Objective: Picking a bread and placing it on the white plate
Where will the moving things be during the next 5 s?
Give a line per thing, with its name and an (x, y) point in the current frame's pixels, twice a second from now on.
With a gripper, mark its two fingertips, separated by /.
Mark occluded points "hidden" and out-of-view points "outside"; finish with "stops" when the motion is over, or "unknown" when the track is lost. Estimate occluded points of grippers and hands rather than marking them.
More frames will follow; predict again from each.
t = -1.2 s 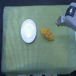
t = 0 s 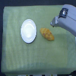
golden croissant bread: (47, 34) (47, 34) (47, 34) (47, 34) (47, 34) (47, 34) (47, 34) (48, 33) (48, 33) (48, 32) (48, 31)
grey robot gripper: (53, 27)/(62, 27) (48, 28)/(57, 29) (43, 30)/(51, 30) (42, 31)/(50, 31) (43, 32)/(51, 32) (44, 32)/(51, 32) (44, 32)/(51, 32) (45, 32)/(51, 32) (45, 31)/(51, 31) (45, 31)/(51, 31) (45, 30)/(50, 30)

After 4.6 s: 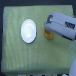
golden croissant bread: (48, 32) (48, 31) (48, 30) (41, 27) (32, 26) (27, 27) (27, 26) (28, 25) stops
grey robot gripper: (45, 31)/(50, 30) (45, 30)/(50, 29) (45, 28)/(50, 28) (38, 25)/(44, 25) (29, 23)/(35, 23) (24, 24)/(30, 24) (23, 25)/(30, 24) (23, 25)/(31, 25) (23, 21)/(32, 22) (25, 18)/(34, 19) (32, 18)/(42, 19)

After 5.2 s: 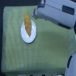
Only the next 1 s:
grey robot gripper: (36, 19)/(46, 20) (46, 21)/(56, 22) (56, 23)/(66, 24)

